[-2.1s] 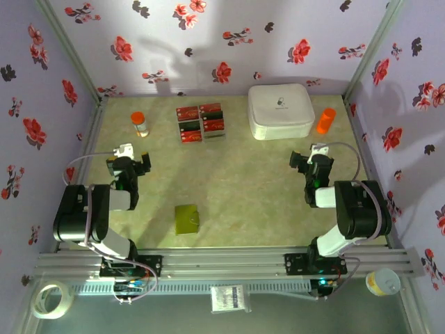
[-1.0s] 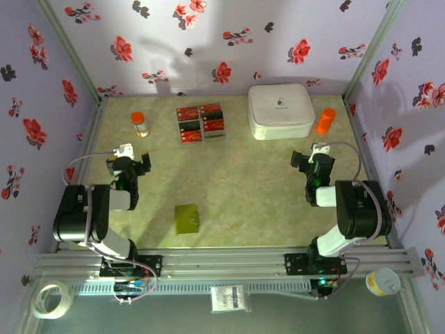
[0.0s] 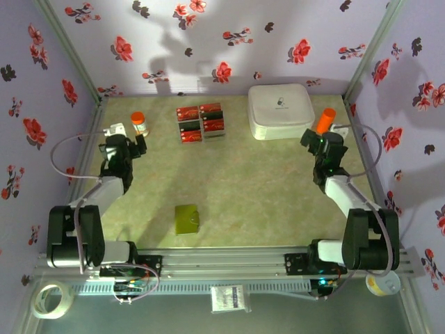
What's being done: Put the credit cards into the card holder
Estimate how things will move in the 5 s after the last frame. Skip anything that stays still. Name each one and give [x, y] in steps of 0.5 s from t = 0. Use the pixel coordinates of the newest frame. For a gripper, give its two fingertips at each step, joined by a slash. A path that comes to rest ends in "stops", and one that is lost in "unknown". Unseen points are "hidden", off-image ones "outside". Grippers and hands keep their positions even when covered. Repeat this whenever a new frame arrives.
olive green card holder: [186, 219] [186, 219] [186, 219] [186, 219] [186, 219] [186, 219] [186, 219] [186, 219] [187, 212] [207, 191] [225, 170]
robot's left gripper: [111, 143]/[136, 137] [139, 170]/[160, 157] [154, 203]/[175, 191] [157, 204]/[178, 193] [157, 203]/[178, 192] [157, 202]/[178, 191] [157, 202]/[178, 191] [157, 202]/[178, 191] [157, 202]/[178, 191] [170, 177]/[191, 168] [194, 162]/[209, 150]
robot's right gripper: [313, 133]/[335, 144] [273, 150]/[289, 158] [223, 204]/[235, 206] [192, 222]/[200, 222] [192, 225]/[199, 226] [191, 228]/[199, 229] [192, 229]/[199, 231] [193, 228]/[198, 230] [195, 225]/[196, 225] [212, 194]/[213, 194] [230, 178]/[230, 178]

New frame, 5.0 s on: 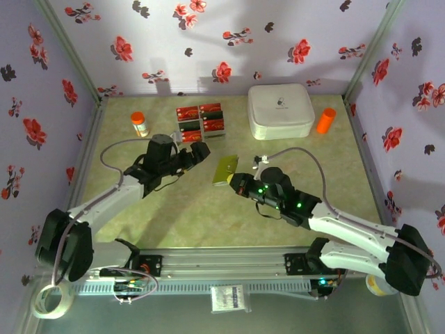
olive green card holder: [225, 170] [213, 164] [208, 159] [208, 159] [207, 159] [203, 164] [204, 167] [204, 170] [205, 166] [209, 159] [212, 151]
robot's left gripper: [194, 162]/[209, 150] [203, 161]/[215, 148] [206, 157]/[215, 146] [203, 154]/[208, 147] [203, 152]/[203, 152] [200, 157]/[201, 156] [200, 160]/[201, 159] [200, 163]/[201, 162] [201, 159]/[202, 158] [206, 152]/[207, 151] [207, 145]/[208, 144]
robot's right gripper: [230, 178]/[230, 178] [218, 171]/[219, 171] [215, 169]/[215, 169] [218, 170]/[218, 170] [219, 170]/[223, 172] [220, 162]/[233, 165] [207, 171]/[220, 171] [223, 179]/[224, 179] [234, 180]/[244, 183] [225, 163]/[237, 168] [229, 158]/[233, 161]

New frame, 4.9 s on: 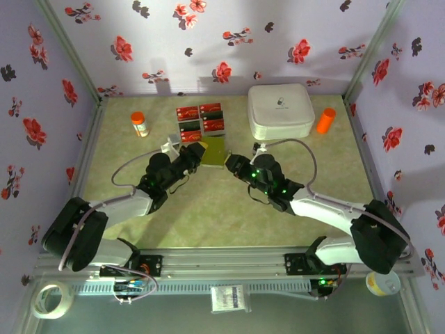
olive green card holder: [212, 152] [213, 149] [213, 147] [213, 146] [213, 146] [217, 153] [222, 166] [225, 176] [225, 183] [225, 188] [225, 190]
robot's left gripper: [207, 146]/[208, 145] [208, 144]/[208, 143] [208, 142]/[208, 140] [208, 140]/[208, 139] [209, 142]/[209, 141] [208, 151]/[209, 142] [195, 158]/[207, 147] [196, 167]/[219, 167] [185, 181]/[208, 187] stops
robot's right gripper: [228, 158]/[232, 161] [227, 154]/[229, 157] [224, 153]/[226, 156] [222, 151]/[223, 155] [223, 150]/[223, 152] [226, 153]/[226, 154] [231, 167]/[231, 167] [232, 176]/[232, 176] [233, 183]/[234, 183] [233, 187]/[233, 188] [236, 188]/[239, 192]

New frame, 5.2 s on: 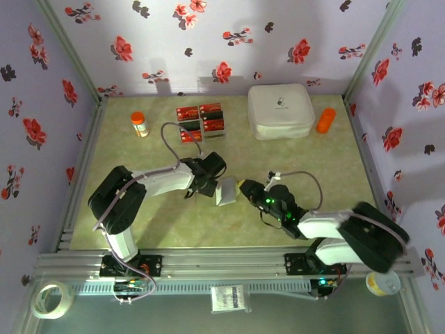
robot's left gripper: [184, 178]/[206, 187] [182, 180]/[205, 188] [182, 179]/[204, 188] [181, 179]/[204, 187] [170, 171]/[195, 175] [177, 173]/[202, 176] [176, 188]/[200, 190] [177, 186]/[200, 189] [177, 180]/[200, 185] stops
robot's right gripper: [240, 183]/[243, 186] [241, 178]/[241, 178] [224, 185]/[224, 185] [226, 188]/[226, 188] [217, 191]/[217, 191] [213, 192]/[213, 192] [218, 190]/[218, 190] [237, 189]/[237, 189] [249, 197]/[250, 197] [238, 183]/[250, 185] [244, 185]/[244, 185]

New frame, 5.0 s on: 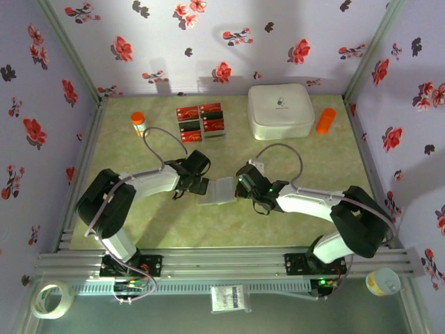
robot's left gripper: [177, 180]/[200, 185] [182, 177]/[206, 179] [203, 170]/[225, 166] [224, 167]/[240, 156] [214, 184]/[230, 174] [206, 188]/[226, 181] [205, 181]/[224, 175] [177, 149]/[197, 140] [162, 125]/[183, 119] [164, 113]/[184, 106] [177, 113]/[194, 104]
robot's right gripper: [243, 185]/[244, 185] [249, 192]/[249, 192] [247, 190]/[248, 190] [247, 191]/[248, 191] [248, 192]/[248, 192] [248, 193]/[248, 193] [242, 190]/[250, 192] [238, 185]/[240, 185] [232, 188]/[234, 188] [229, 187]/[231, 188] [228, 186]/[230, 186]

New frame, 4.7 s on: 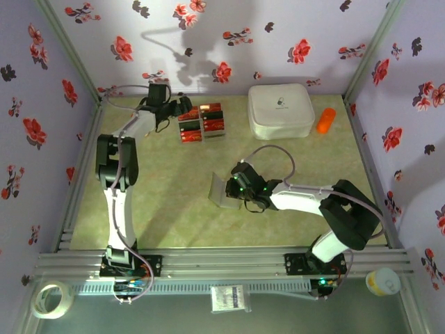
clear rack of red and black cards: [201, 123] [213, 125] [225, 126] [229, 127] stops
robot's left gripper: [169, 113]/[187, 106] [186, 112]/[203, 105] [202, 115]/[219, 108] [185, 121]/[202, 112] [180, 153]/[198, 143] [185, 166]/[207, 161] [184, 188]/[207, 187] [179, 190]/[202, 189] stops
robot's right gripper: [229, 187]/[231, 187] [228, 186]/[230, 187] [227, 189]/[229, 189] [225, 188]/[226, 189] [217, 186]/[219, 186] [216, 186]/[217, 186] [217, 185]/[218, 186] [225, 150]/[232, 151] [238, 132]/[248, 130] [240, 142]/[251, 136] [240, 144]/[248, 136]

